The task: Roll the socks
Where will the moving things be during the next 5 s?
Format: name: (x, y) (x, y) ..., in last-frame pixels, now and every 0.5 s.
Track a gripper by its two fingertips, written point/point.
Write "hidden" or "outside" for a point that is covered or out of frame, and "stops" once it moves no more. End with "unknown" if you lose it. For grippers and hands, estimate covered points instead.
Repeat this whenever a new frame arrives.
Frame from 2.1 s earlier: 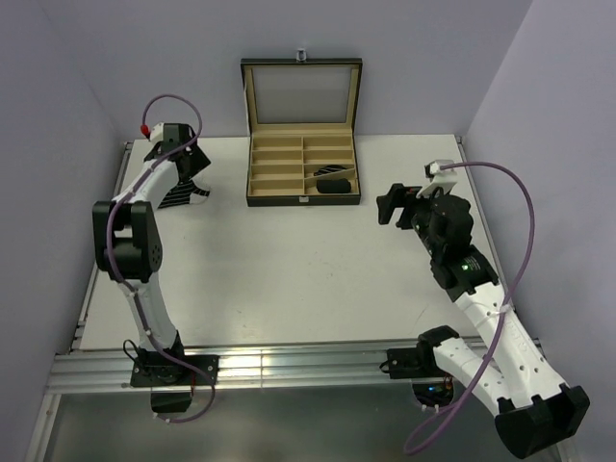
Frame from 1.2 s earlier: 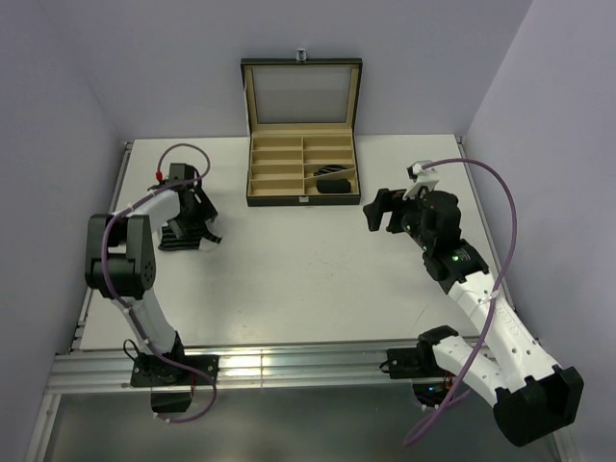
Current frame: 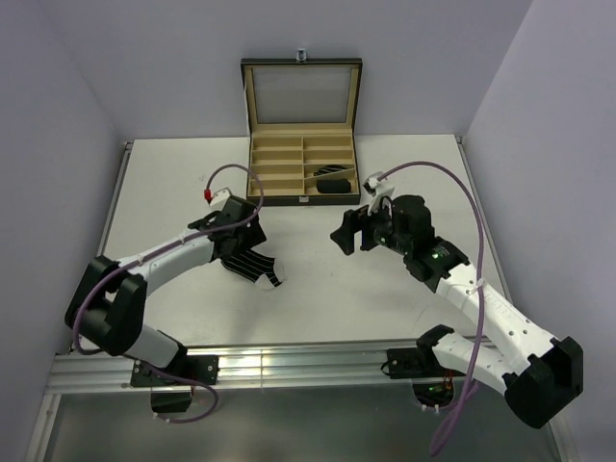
black striped sock with white ends: (251, 265) (261, 258) (272, 253) (275, 254) (284, 258) (293, 261) (299, 263) stops
robot's left gripper: (235, 249)/(260, 238) (252, 235)/(276, 228) (263, 216)/(291, 213) (182, 221)/(211, 204) (181, 230)/(210, 215) (187, 232)/(216, 218) (186, 232)/(214, 217) (186, 231)/(214, 216) (186, 231)/(215, 216) (197, 234)/(222, 220) (232, 261)/(253, 247)
robot's right gripper: (332, 234)/(355, 223) (318, 252)/(339, 239) (312, 261)/(327, 249) (282, 247)/(290, 239) (272, 251)/(279, 242) (298, 259)/(308, 255) (284, 267)/(295, 257) (291, 292)/(297, 278) (291, 293)/(295, 282) (284, 285)/(284, 285) (281, 277)/(281, 277)

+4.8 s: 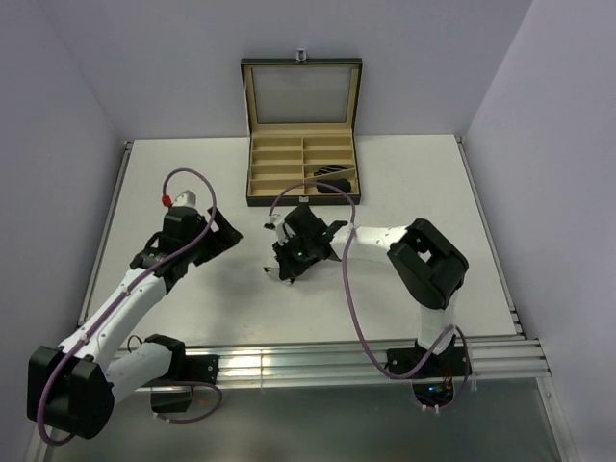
robot's left gripper: (217, 249)/(240, 235) (248, 266)/(265, 252) (267, 262)/(276, 252) (266, 261)/(274, 253) (270, 265)/(273, 262) (273, 268)/(275, 266) (267, 263)/(271, 259) (266, 278)/(269, 275) (270, 273)/(273, 270) (271, 269)/(274, 267) (272, 267)/(275, 264)

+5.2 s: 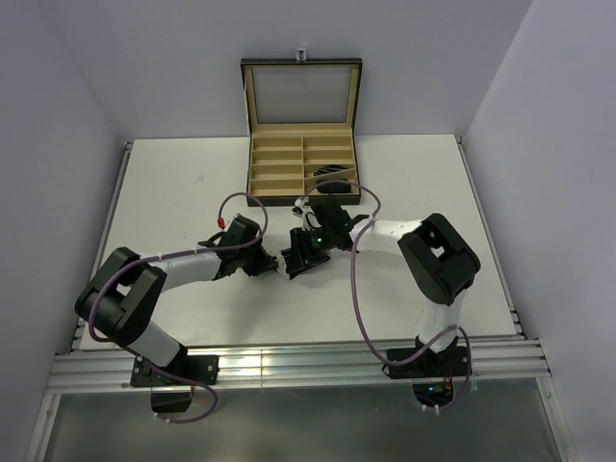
robot's left gripper: (272, 266)/(275, 264) (273, 263)/(276, 261) (273, 263)/(276, 261) (273, 263)/(276, 261) (273, 263)/(276, 261) (273, 263)/(276, 261) (266, 259)/(278, 249) (264, 262)/(278, 249) (271, 272)/(284, 261) stops
robot's right gripper: (286, 271)/(294, 270) (277, 265)/(283, 261) (289, 268)/(293, 266) (281, 269)/(291, 259) (280, 277)/(288, 265) (281, 269)/(285, 264) (285, 267)/(285, 267) (290, 273)/(290, 273) (290, 272)/(290, 272) (292, 272)/(292, 272) (288, 261)/(299, 256)

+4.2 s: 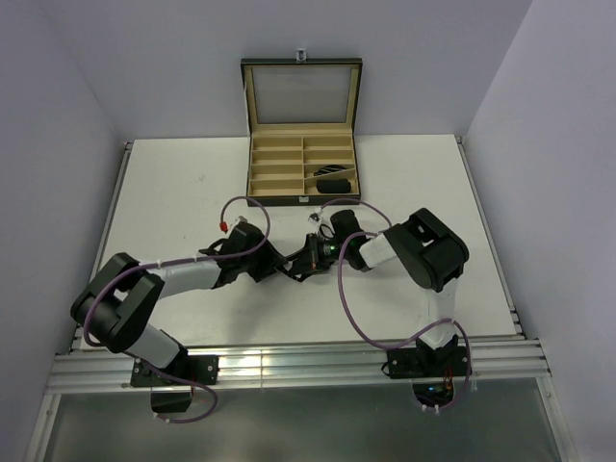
black striped sock with white ends: (307, 260) (308, 260) (309, 260) (310, 260) (310, 260) (314, 263) (319, 267) (321, 267) stops
robot's left gripper: (275, 270)/(286, 260) (285, 263)/(285, 263) (283, 262)/(283, 262) (283, 263)/(283, 263) (278, 265)/(281, 263) (268, 267)/(282, 253) (280, 271)/(293, 259) (285, 270)/(298, 260) (294, 267)/(301, 262) (299, 266)/(302, 264) (299, 266)/(301, 264)
robot's right gripper: (290, 272)/(290, 272) (292, 268)/(298, 268) (281, 273)/(291, 265) (286, 279)/(295, 270) (291, 271)/(291, 271) (299, 270)/(299, 270) (304, 272)/(304, 272) (306, 271)/(306, 271) (307, 271)/(307, 271) (306, 262)/(311, 264) (323, 257)/(330, 258)

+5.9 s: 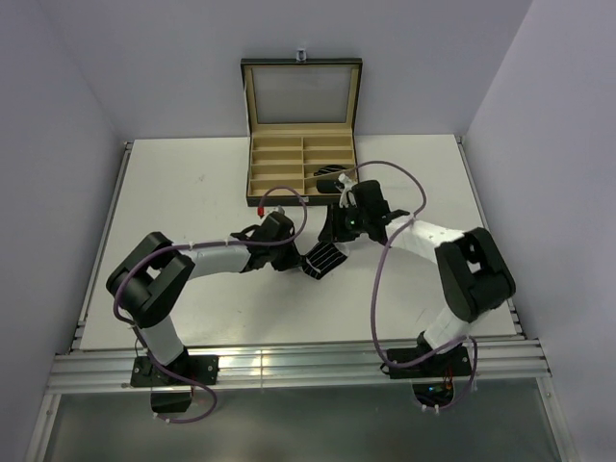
robot's left gripper: (301, 263)/(303, 262) (300, 263)/(303, 263) (300, 263)/(303, 262) (288, 265)/(304, 258) (292, 262)/(306, 255) (297, 260)/(309, 255) (305, 257)/(306, 257) (304, 259)/(304, 259) (303, 259)/(304, 259) (298, 261)/(306, 257) (285, 264)/(303, 251)
robot's right gripper: (319, 238)/(326, 237) (311, 264)/(319, 263) (313, 271)/(314, 271) (316, 271)/(316, 271) (316, 271)/(316, 271) (317, 270)/(317, 270) (318, 269)/(320, 269) (309, 267)/(319, 262) (306, 277)/(316, 270) (312, 272)/(312, 272) (323, 270)/(323, 270)

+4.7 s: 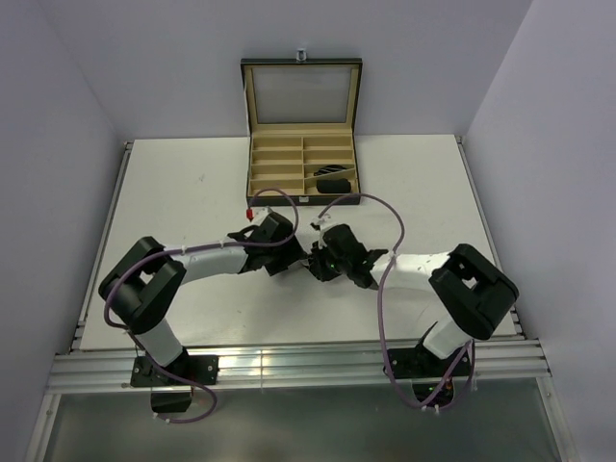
black striped sock with white ends: (325, 262) (333, 263) (335, 264) (336, 264) (336, 265) (330, 266) (317, 263) (314, 258) (314, 259) stops
robot's left gripper: (287, 266)/(305, 255) (292, 259)/(309, 248) (300, 266)/(315, 257) (310, 261)/(322, 255) (318, 258)/(318, 258) (312, 257)/(312, 257) (296, 261)/(296, 261) (292, 258)/(292, 258) stops
robot's right gripper: (315, 269)/(315, 269) (324, 271)/(324, 271) (326, 272)/(326, 272) (326, 272)/(326, 272) (324, 269)/(328, 272) (324, 257)/(336, 256) (324, 265)/(337, 263) (316, 243)/(328, 242) (317, 252)/(329, 247) (303, 273)/(313, 264) (301, 269)/(306, 265)

